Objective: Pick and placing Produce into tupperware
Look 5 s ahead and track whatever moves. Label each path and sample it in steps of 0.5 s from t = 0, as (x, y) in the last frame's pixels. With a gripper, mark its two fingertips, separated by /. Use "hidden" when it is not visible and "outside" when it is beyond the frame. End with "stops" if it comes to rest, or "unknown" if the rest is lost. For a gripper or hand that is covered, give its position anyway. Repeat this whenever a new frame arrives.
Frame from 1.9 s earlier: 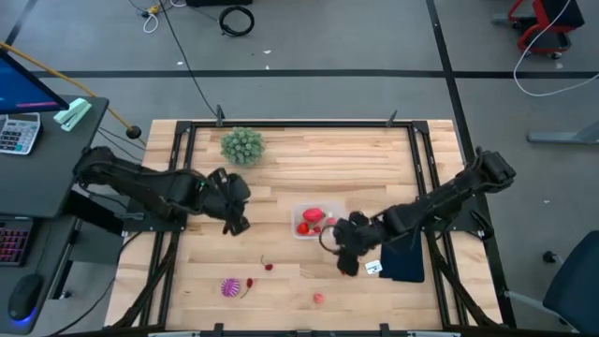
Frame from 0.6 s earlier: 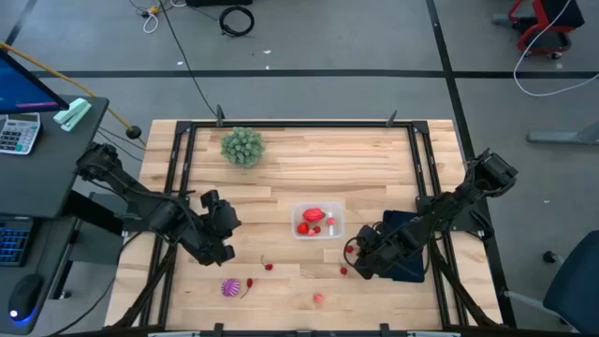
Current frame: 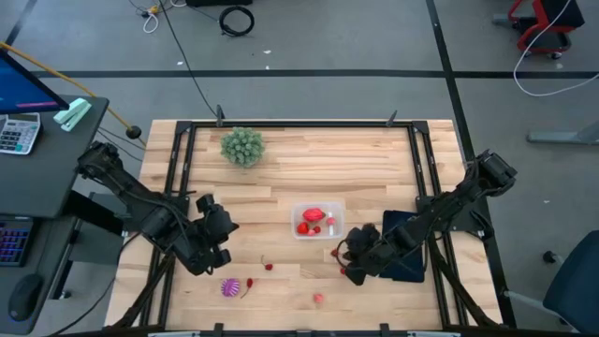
small red cherry: (335, 253) (306, 215) (308, 220) (310, 224) stops
red cherry with curved stem: (268, 266) (268, 266) (268, 266) (268, 266) hidden hidden hidden hidden (280, 267) (283, 266) hidden
robot's left gripper: (239, 226)/(239, 227) (239, 226)/(239, 227) (239, 226)/(239, 227) (238, 228)/(238, 229) (245, 250)/(245, 254) (260, 253)/(259, 261) (262, 259)/(261, 267) (265, 262)/(264, 268) (270, 266)/(270, 267) (274, 267)/(274, 271) (280, 266)/(278, 275)
robot's right gripper: (343, 256)/(343, 256) (326, 219)/(326, 219) (329, 215)/(329, 214) (323, 215)/(325, 211) (305, 239)/(305, 234) stops

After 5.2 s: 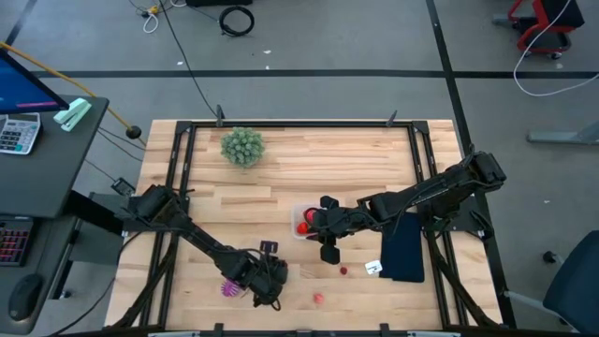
robot's left gripper: (280, 266)/(279, 274) (282, 268)/(282, 269) (305, 239)/(305, 240) (307, 223)/(307, 226) (294, 231)/(295, 238) (274, 223)/(274, 228) (253, 224)/(254, 228) (215, 205)/(216, 209) (223, 216)/(224, 219) (235, 250)/(234, 252) (244, 236)/(244, 238)
robot's right gripper: (307, 238)/(307, 233) (307, 238)/(307, 233) (334, 263)/(334, 259) (339, 272)/(338, 267) (334, 263)/(334, 258) (347, 264)/(349, 259) (342, 271)/(343, 262) (337, 265)/(340, 256) (334, 264)/(337, 257) (333, 255)/(333, 255) (305, 244)/(305, 244)

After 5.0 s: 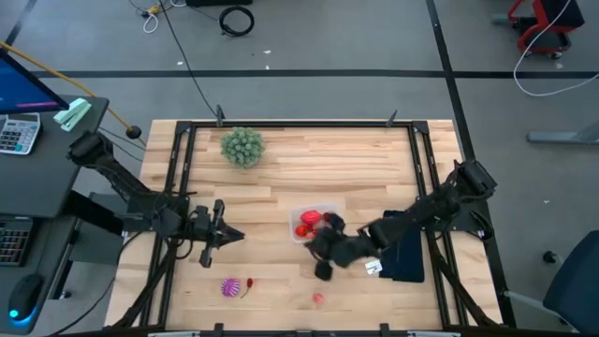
purple striped onion: (230, 287) (230, 287) (230, 287) (230, 287) (231, 287) (231, 287) (231, 287) (235, 297) (237, 304) stops
robot's left gripper: (244, 236)/(244, 238) (245, 239)/(245, 241) (249, 230)/(249, 233) (249, 233)/(248, 238) (249, 235)/(248, 240) (239, 255)/(238, 264) (235, 281)/(236, 294) (228, 283)/(233, 294) (224, 285)/(230, 296) (228, 277)/(234, 288) (235, 269)/(240, 281)
robot's right gripper: (305, 244)/(305, 244) (304, 217)/(304, 217) (306, 223)/(308, 217) (305, 223)/(308, 216) (305, 223)/(307, 216) (305, 224)/(307, 216) (305, 224)/(307, 216) (305, 224)/(307, 216) (304, 230)/(306, 222) (309, 282)/(307, 272) (320, 302)/(318, 290)

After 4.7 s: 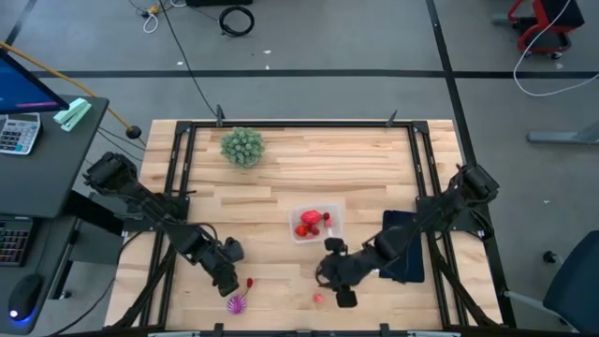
oval red cherry with stem: (249, 284) (249, 284) (249, 284) (249, 284) (249, 284) (249, 284) (249, 284) (250, 284) (252, 284) (260, 281) (287, 253)
small pink fruit: (318, 299) (318, 299) (314, 290) (313, 259) (312, 223) hidden hidden hidden hidden hidden hidden
robot's left gripper: (232, 273)/(236, 285) (236, 269)/(241, 280) (236, 269)/(241, 280) (238, 269)/(242, 280) (243, 267)/(248, 278) (246, 277)/(249, 287) (249, 280)/(253, 290) (251, 281)/(254, 291) (251, 282)/(253, 289) (257, 280)/(257, 282) (290, 254)/(290, 256)
robot's right gripper: (320, 286)/(318, 275) (318, 303)/(316, 291) (316, 296)/(315, 290) (316, 250)/(316, 244) (321, 225)/(324, 217) (319, 216)/(323, 207) stops

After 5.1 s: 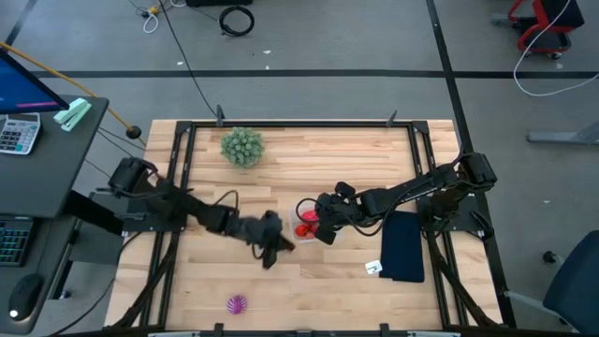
oval red cherry with stem: (291, 248) (298, 227) (299, 221) stops
robot's left gripper: (293, 246)/(293, 248) (300, 218)/(301, 221) (300, 216)/(301, 222) (292, 245)/(291, 250) (257, 254)/(257, 255) (232, 287)/(232, 288) (238, 289)/(238, 290) (245, 286)/(245, 286) (237, 296)/(237, 296) (229, 293)/(229, 293) (228, 311)/(228, 311)
robot's right gripper: (318, 215)/(322, 206) (319, 215)/(322, 206) (318, 213)/(322, 205) (319, 215)/(322, 206) (319, 215)/(322, 206) (318, 215)/(323, 206) (318, 215)/(322, 206) (318, 215)/(322, 206) (318, 218)/(322, 209) (316, 209)/(319, 200) (296, 200)/(298, 191)

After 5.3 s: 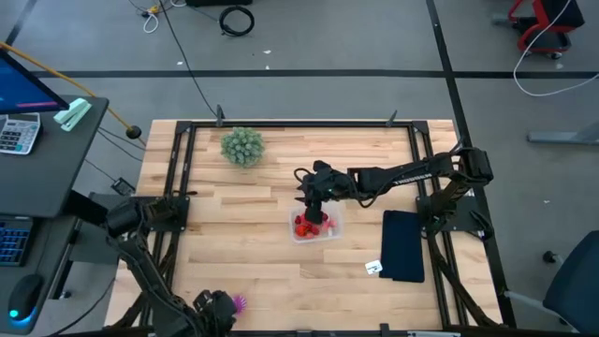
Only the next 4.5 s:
purple striped onion: (237, 304) (237, 304) (237, 304) (241, 292) (244, 273) stops
robot's left gripper: (235, 322)/(235, 322) (235, 323)/(235, 324) (232, 323)/(232, 323) (237, 311)/(237, 311) (248, 278)/(249, 279) (229, 252)/(229, 253) (226, 242)/(229, 247) stops
robot's right gripper: (296, 199)/(298, 189) (296, 218)/(297, 208) (299, 237)/(299, 226) (298, 245)/(297, 234) (301, 266)/(297, 253) (280, 278)/(274, 260) (247, 285)/(242, 267) stops

